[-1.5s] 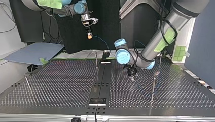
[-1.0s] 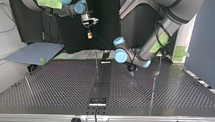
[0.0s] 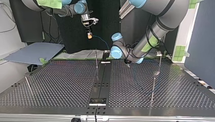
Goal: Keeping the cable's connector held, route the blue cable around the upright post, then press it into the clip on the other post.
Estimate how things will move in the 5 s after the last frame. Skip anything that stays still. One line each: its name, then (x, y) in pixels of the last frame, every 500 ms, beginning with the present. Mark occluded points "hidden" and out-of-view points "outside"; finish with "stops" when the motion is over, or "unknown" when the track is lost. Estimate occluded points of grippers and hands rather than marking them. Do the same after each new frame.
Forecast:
blue cable with connector: (132, 69) (132, 68) (132, 67) (132, 66) (132, 65) (132, 65) (133, 64) stops
robot's left gripper: (130, 64) (126, 60) (122, 59) (117, 56) (112, 53) (109, 51) (108, 50) (107, 50) (106, 49) (103, 50) (104, 52)
robot's right gripper: (90, 36) (90, 36) (91, 36) (91, 37) (91, 37) (90, 37) (90, 38) (90, 38) (87, 40) (83, 43) (80, 46)

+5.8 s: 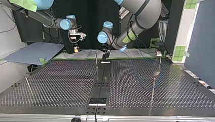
blue cable with connector: (130, 63) (129, 64) (129, 64) (129, 65) (128, 65) (127, 66) (126, 67) (126, 68) (126, 69) (126, 69) (126, 67)
robot's left gripper: (104, 53) (104, 53) (103, 53) (104, 54) (105, 55) (105, 58) (106, 60) (107, 62) (107, 62) (107, 61) (104, 57)
robot's right gripper: (77, 50) (76, 51) (74, 52) (74, 53) (72, 54) (72, 54) (70, 56) stops

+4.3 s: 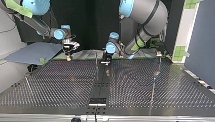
blue cable with connector: (125, 69) (126, 68) (127, 66) stops
robot's left gripper: (107, 62) (106, 58) (103, 55) (97, 50) (96, 49) (96, 49) (98, 49) (102, 49) (107, 46) (113, 41) (119, 38)

